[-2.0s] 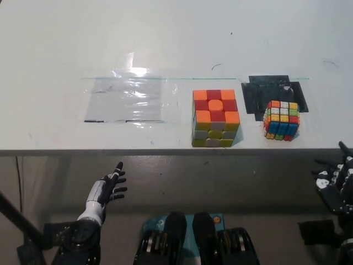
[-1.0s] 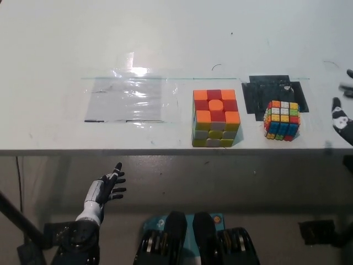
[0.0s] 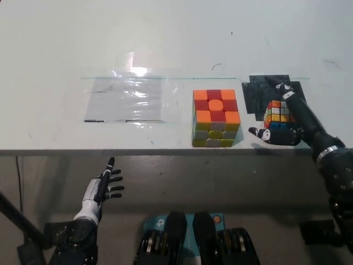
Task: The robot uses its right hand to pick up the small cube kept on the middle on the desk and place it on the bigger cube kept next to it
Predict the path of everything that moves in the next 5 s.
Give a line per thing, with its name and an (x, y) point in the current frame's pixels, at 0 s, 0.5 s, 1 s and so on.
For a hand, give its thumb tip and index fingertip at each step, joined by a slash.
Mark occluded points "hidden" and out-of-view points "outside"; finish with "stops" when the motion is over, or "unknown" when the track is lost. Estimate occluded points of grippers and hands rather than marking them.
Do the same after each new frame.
small Rubik's cube: (282, 120) (281, 120) (280, 120) (277, 121) (277, 120) (278, 121) (278, 124) (279, 121) (281, 118) (281, 92) (275, 58)
left robot hand: (113, 158)/(120, 171) (110, 157)/(120, 169) (110, 155)/(119, 166) (106, 152)/(115, 159) (104, 148)/(115, 155) (103, 146)/(115, 152) stops
right robot hand: (249, 129)/(266, 78) (265, 128)/(281, 86) (264, 123)/(275, 84) (253, 125)/(256, 82) (253, 119)/(254, 80) (255, 112)/(255, 88) (257, 108)/(257, 103) (258, 107)/(259, 102) (259, 104)/(261, 99) (259, 78)/(256, 79) (251, 44)/(248, 43)

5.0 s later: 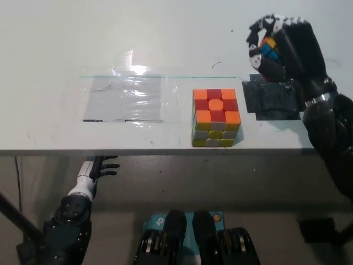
small Rubik's cube: (275, 58) (237, 64) (231, 83) (232, 91) (230, 95) (223, 96) (214, 98) (221, 97) (227, 98) stops
left robot hand: (101, 144)/(115, 150) (100, 147)/(114, 152) (101, 148)/(114, 154) (100, 146)/(113, 152) (101, 146)/(114, 152) (102, 146)/(115, 152) (103, 146)/(115, 152) (103, 146)/(115, 152) (103, 147)/(116, 152) (105, 149)/(118, 156) (110, 156)/(121, 169)
right robot hand: (251, 44)/(248, 43) (212, 52)/(208, 50) (206, 71)/(203, 70) (209, 80)/(206, 79) (206, 81)/(202, 76) (196, 82)/(190, 56) (183, 103)/(177, 55) (192, 105)/(181, 59) (192, 107)/(180, 60) (179, 113)/(166, 59) (177, 124)/(160, 63)

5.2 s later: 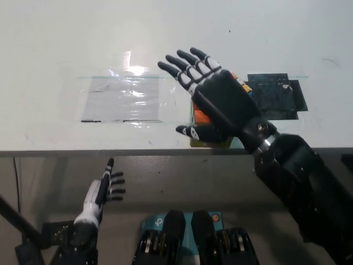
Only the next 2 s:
left robot hand: (111, 159)/(123, 174) (109, 177)/(124, 194) (108, 180)/(122, 196) stops
right robot hand: (176, 129)/(158, 64) (201, 115)/(193, 36) (255, 142)/(270, 71) (297, 177)/(323, 128) (301, 196)/(327, 162)

